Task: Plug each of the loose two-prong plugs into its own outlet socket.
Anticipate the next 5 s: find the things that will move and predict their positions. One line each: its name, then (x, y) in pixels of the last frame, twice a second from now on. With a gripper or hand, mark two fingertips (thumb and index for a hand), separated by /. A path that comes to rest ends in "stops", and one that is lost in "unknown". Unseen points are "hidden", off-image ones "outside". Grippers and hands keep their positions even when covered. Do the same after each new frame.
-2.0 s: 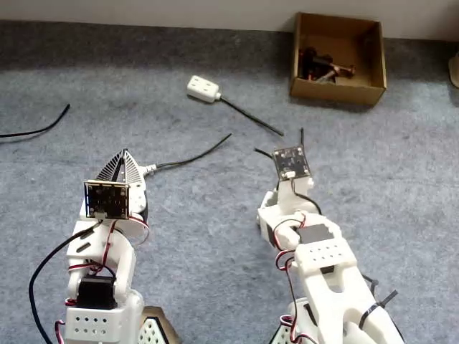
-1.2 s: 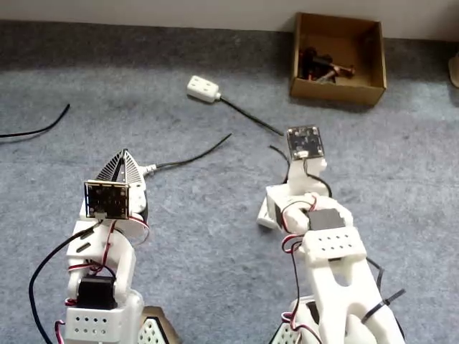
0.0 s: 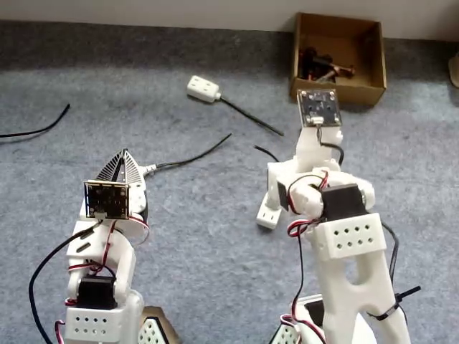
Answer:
left gripper: (124, 150)/(127, 150) (124, 150)/(127, 150) (159, 166)/(163, 167) (184, 171)/(195, 176) (211, 178)/(224, 187) (236, 185)/(253, 197) (245, 191)/(266, 204) (250, 198)/(277, 211) (256, 204)/(287, 218) (257, 205)/(286, 217) (258, 204)/(283, 214)
right gripper: (298, 181)/(314, 181) (331, 171)/(348, 173) (338, 183)/(354, 186) (347, 196)/(362, 200) (356, 199)/(371, 205) (360, 201)/(375, 207) (365, 203)/(380, 210) (371, 206)/(385, 213) (376, 208)/(391, 216) stops

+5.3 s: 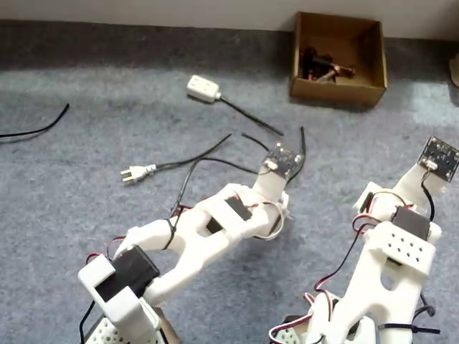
white outlet socket with black cord: (270, 208) (271, 206) (263, 197) (223, 164) (143, 140) (64, 142) (27, 146) (5, 161) (4, 164) (4, 168) (8, 171)
white plug with black cord: (271, 193) (275, 191) (266, 181) (222, 147) (138, 123) (54, 127) (20, 129) hidden hidden hidden hidden
left gripper: (259, 204)/(280, 213) (261, 202)/(280, 213) (253, 193)/(272, 203) (213, 160)/(234, 169) (132, 137)/(155, 143) (52, 142)/(75, 144) (16, 147)/(38, 146) (0, 163)/(16, 161) (0, 166)/(15, 164) (0, 171)/(28, 177) (0, 173)/(32, 181)

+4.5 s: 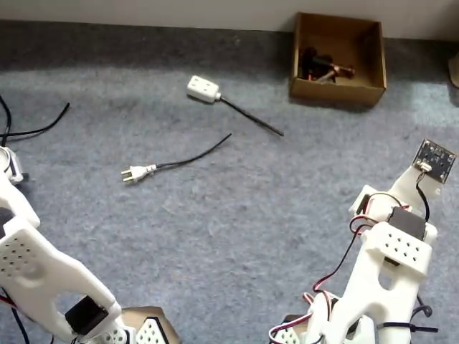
left gripper: (0, 171)/(28, 177) (0, 173)/(32, 181) (0, 179)/(32, 191) (0, 176)/(54, 184) (42, 148)/(95, 159) (111, 113)/(156, 133) (136, 87)/(178, 110) (142, 75)/(179, 95) (169, 67)/(202, 85) (175, 62)/(209, 69) (180, 64)/(208, 68)
right gripper: (374, 211)/(389, 219) (374, 211)/(389, 219) (374, 211)/(389, 219) (374, 211)/(389, 219) (372, 215)/(386, 222) (354, 219)/(369, 224) (348, 219)/(363, 223) (348, 219)/(363, 223) (344, 224)/(359, 227) stops
human hand: outside outside outside outside outside outside outside (140, 343)/(140, 343) (179, 343)/(191, 320) (176, 322)/(165, 293) (182, 315)/(165, 286)

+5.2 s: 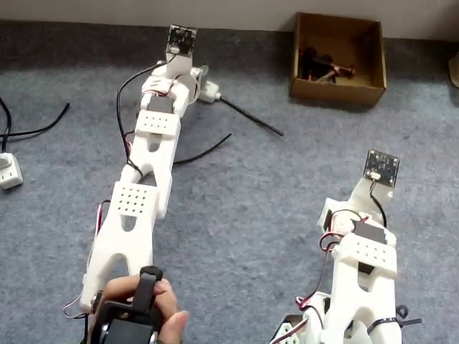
white outlet socket with black cord: (204, 90) (204, 90) (207, 104) (210, 118) (214, 129) stops
left gripper: (181, 66)/(207, 70) (185, 74)/(207, 77) (181, 92)/(202, 96) (177, 110)/(198, 115) (179, 120)/(200, 127) (180, 119)/(200, 129) (181, 117)/(199, 130) (181, 117)/(199, 130) (180, 114)/(198, 127) (178, 106)/(196, 120) (173, 91)/(193, 105)
human hand: (185, 313)/(168, 285) (192, 333)/(179, 300) outside outside outside outside outside outside outside outside outside

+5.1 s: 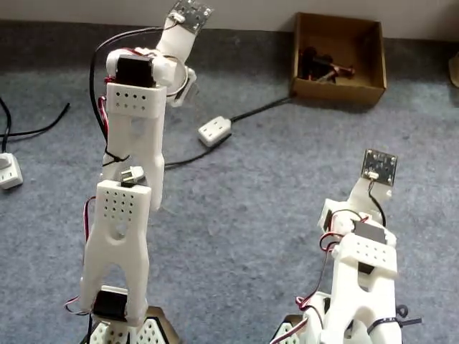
left gripper: (172, 87)/(193, 101) (164, 79)/(186, 92) (172, 99)/(194, 113) (180, 105)/(201, 120) (183, 107)/(203, 123) (183, 111)/(203, 127) (182, 115)/(202, 132) (184, 111)/(205, 128) (180, 118)/(202, 135) (179, 122)/(202, 140) (168, 134)/(189, 152)

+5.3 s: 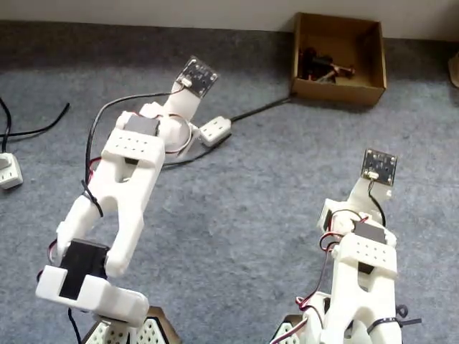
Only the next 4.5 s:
left gripper: (161, 142)/(181, 159) (182, 120)/(202, 135) (181, 135)/(199, 156) (185, 128)/(204, 147) (189, 121)/(208, 137) (190, 118)/(209, 133) (188, 123)/(207, 141) (187, 124)/(205, 143) (186, 133)/(202, 155) (194, 119)/(214, 136)

